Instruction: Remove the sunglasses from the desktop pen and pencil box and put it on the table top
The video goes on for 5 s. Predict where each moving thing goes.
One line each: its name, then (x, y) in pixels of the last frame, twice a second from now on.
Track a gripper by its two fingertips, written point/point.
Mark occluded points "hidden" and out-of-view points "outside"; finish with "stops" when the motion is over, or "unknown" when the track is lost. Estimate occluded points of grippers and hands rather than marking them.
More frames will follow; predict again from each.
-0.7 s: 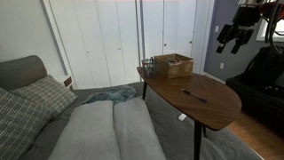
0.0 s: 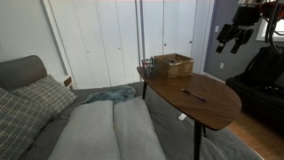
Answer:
gripper: (232, 53)/(219, 53) (217, 49)/(203, 44) (201, 38)/(190, 28) (200, 33)/(190, 23) (190, 30)/(180, 19) (186, 36)/(175, 30) (177, 37)/(165, 32) (178, 37)/(166, 33) (167, 46)/(154, 43) (166, 50)/(153, 50) (163, 54)/(152, 54)

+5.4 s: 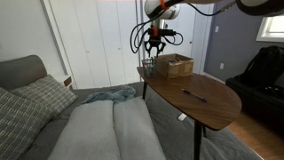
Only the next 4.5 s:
dark sunglasses: (151, 67) (151, 67) (150, 67) (150, 61) (155, 56) (169, 51) (188, 56) (212, 72) (214, 83) (215, 86)
gripper: (157, 57)/(150, 57) (155, 58)/(148, 58) (152, 58)/(150, 58) (151, 56)/(150, 56) (159, 45)/(158, 45) (170, 38)/(169, 39) (189, 40)/(188, 41) (207, 62)/(206, 63) (206, 70)/(202, 74) (202, 50)/(190, 57)

